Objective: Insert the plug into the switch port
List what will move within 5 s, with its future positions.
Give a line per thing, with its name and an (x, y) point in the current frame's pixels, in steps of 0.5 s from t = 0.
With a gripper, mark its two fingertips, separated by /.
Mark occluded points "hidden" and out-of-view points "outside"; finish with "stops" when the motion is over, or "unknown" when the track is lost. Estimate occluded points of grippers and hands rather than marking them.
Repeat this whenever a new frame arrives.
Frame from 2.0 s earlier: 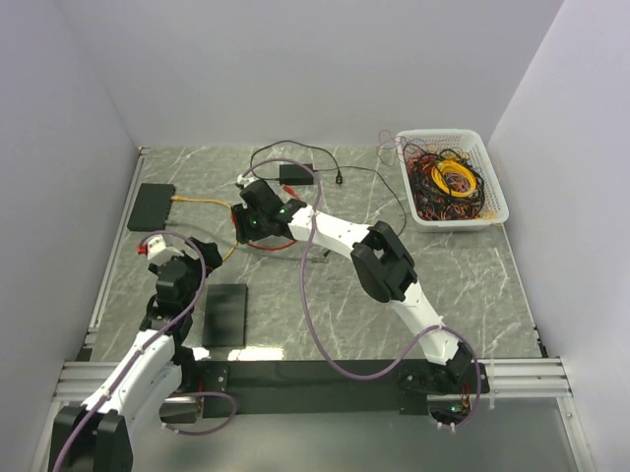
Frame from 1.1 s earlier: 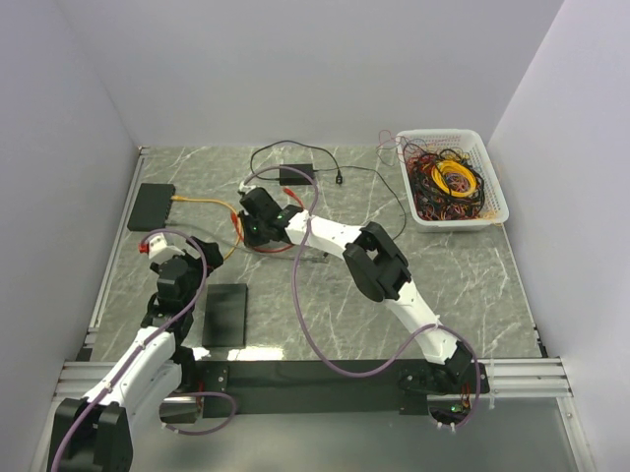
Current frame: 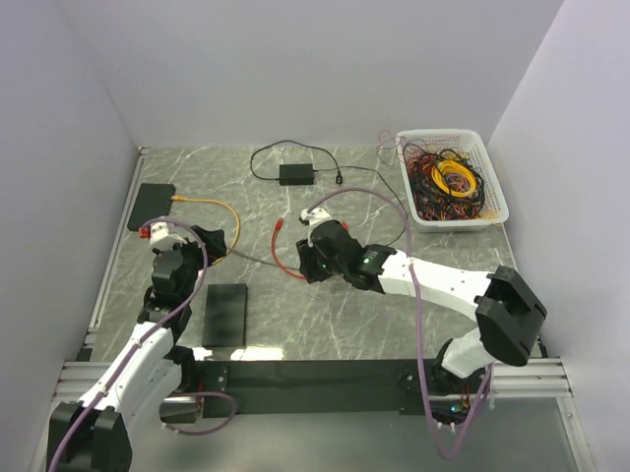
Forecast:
red ethernet cable: (311, 256) (309, 256) (309, 256) (307, 253) (305, 252) (304, 243) (308, 243) (335, 256) (340, 288) (334, 316) (333, 322)
robot's left gripper: (196, 242)/(220, 231) (195, 246)/(220, 234) (196, 248)/(221, 236) (195, 247)/(220, 235) (195, 249)/(220, 237) (195, 249)/(220, 237) (196, 249)/(220, 237) (196, 251)/(221, 239) (203, 242)/(226, 232) (203, 247)/(227, 237) (197, 255)/(222, 240)
robot's right gripper: (301, 269)/(311, 264) (256, 239)/(273, 234) (263, 242)/(279, 238) (264, 240)/(271, 238) (266, 241)/(274, 239) (267, 239)/(267, 239) (273, 244)/(275, 244) (303, 258)/(303, 258) (317, 291)/(317, 291) (305, 345)/(305, 344) (301, 345)/(311, 332)

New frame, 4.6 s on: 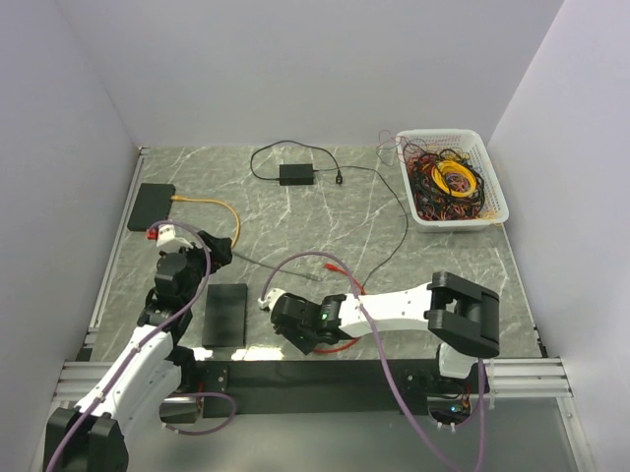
black network switch: (225, 315) (225, 315) (225, 315) (233, 318) (244, 323) stops
robot's left gripper: (203, 249)/(228, 238) (195, 256)/(219, 237) (201, 287)/(220, 262) (210, 300)/(228, 274) (230, 290)/(250, 267) (223, 275)/(243, 256) (222, 280)/(243, 262) stops
robot's right gripper: (299, 345)/(303, 340) (301, 341)/(311, 328) (306, 330)/(319, 318) (314, 327)/(327, 315) (310, 332)/(321, 323) (297, 339)/(303, 334) (281, 333)/(287, 328) (286, 330)/(294, 324) (282, 329)/(290, 322) (281, 328)/(287, 323) (283, 323)/(285, 322)

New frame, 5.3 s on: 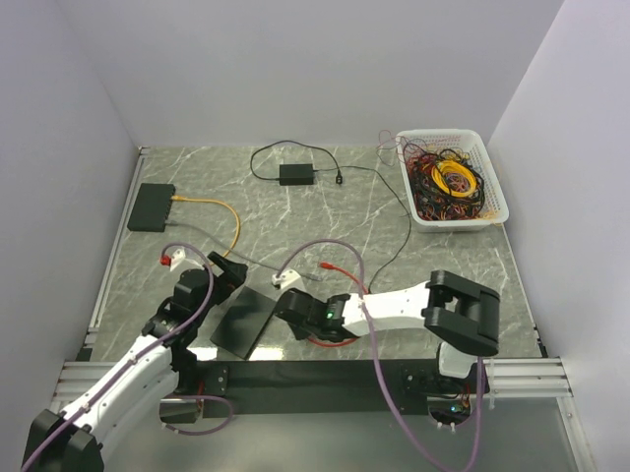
robot's left gripper: (223, 283)/(244, 266) (231, 290)/(251, 273) (234, 290)/(254, 273) (239, 289)/(259, 274) (242, 288)/(263, 275) (251, 281)/(273, 270) (255, 279)/(278, 269) (257, 280)/(280, 270) (258, 280)/(281, 270) (262, 276)/(285, 267) (265, 274)/(287, 265)

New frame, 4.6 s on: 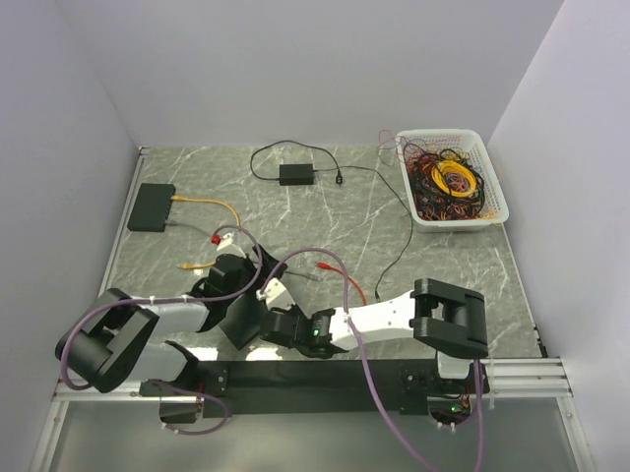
red ethernet cable: (327, 314) (327, 314) (327, 315) (327, 315) (328, 315) (328, 314) (327, 312) (324, 303) (312, 255) (308, 242) (307, 242)
black network switch: (252, 315) (253, 315) (253, 315) (254, 315) (255, 316) (255, 316) (256, 317) (250, 321) (268, 307) (273, 303) (273, 303)
robot's left gripper: (263, 275)/(286, 266) (265, 273)/(287, 265) (265, 272)/(287, 265) (266, 271)/(289, 265) (267, 271)/(289, 265) (269, 272)/(290, 266) (273, 269)/(293, 266) (261, 271)/(285, 265) (253, 266)/(281, 258) (261, 239)/(290, 232) (239, 285)/(266, 276)
robot's right gripper: (287, 325)/(289, 323) (288, 325)/(290, 323) (288, 324)/(290, 322) (288, 324)/(290, 322) (287, 322)/(289, 321) (287, 323)/(289, 321) (287, 321)/(289, 319) (286, 315)/(288, 313) (290, 281)/(301, 275) (288, 274)/(304, 268) (307, 303)/(322, 297)

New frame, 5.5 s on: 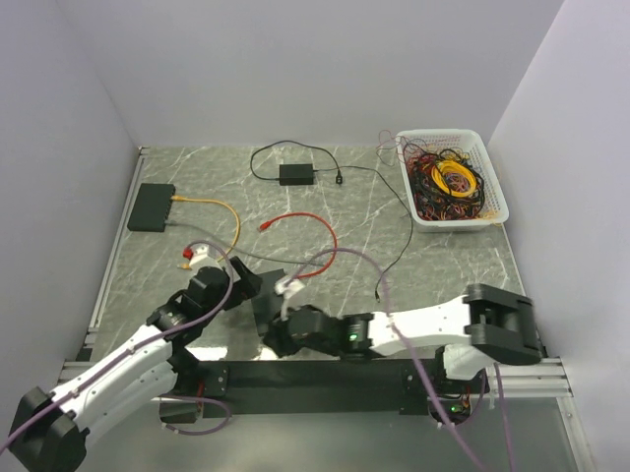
red ethernet cable: (307, 242) (307, 242) (307, 242) (311, 219) (280, 209) (279, 208) (277, 208) (277, 208) (269, 223) (236, 298) (233, 318)
black network switch: (273, 303) (273, 303) (273, 303) (291, 281) (318, 266) (325, 262) (325, 261) (325, 260) (327, 259) (320, 261) (299, 265)
grey ethernet cable: (244, 250) (244, 250) (244, 250) (247, 241) (247, 231) (247, 231) (247, 231) (247, 231) (245, 236) (227, 260) (211, 268)
robot's left gripper: (233, 291)/(260, 278) (220, 287)/(247, 272) (218, 290)/(245, 274) (216, 283)/(241, 267) (226, 274)/(253, 260) (285, 217)/(313, 215) (308, 227)/(331, 227) (307, 233)/(326, 232) (302, 244)/(322, 242) (303, 280)/(325, 278) (271, 283)/(303, 280)
robot's right gripper: (263, 339)/(275, 330) (228, 344)/(238, 337) (230, 345)/(240, 339) (266, 308)/(277, 306) (326, 288)/(337, 290) (335, 280)/(346, 282) (334, 278)/(345, 281) (335, 278)/(345, 280) (339, 275)/(350, 277) (341, 271)/(351, 272) (312, 285)/(322, 285)

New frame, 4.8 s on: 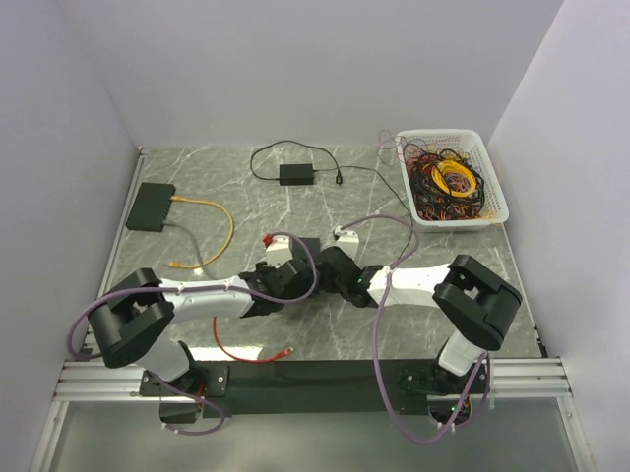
red ethernet cable: (238, 320) (223, 314) stops
black power adapter cord with plug: (383, 219) (383, 219) (383, 219) (383, 219) (381, 218) (372, 215) (361, 213) stops
robot's left gripper: (280, 286)/(307, 283) (260, 264)/(293, 261) (267, 265)/(298, 264) (278, 289)/(309, 290) (282, 292)/(313, 295) (299, 298)/(326, 305) (323, 300)/(345, 314) (336, 291)/(358, 307) (351, 289)/(360, 296) (344, 286)/(348, 289) (339, 288)/(356, 299)
robot's right gripper: (320, 279)/(330, 279) (305, 295)/(315, 295) (366, 273)/(376, 276) (381, 274)/(390, 277) (376, 279)/(376, 279) (362, 276)/(362, 276) (352, 258)/(352, 258) (350, 262)/(350, 262) stops

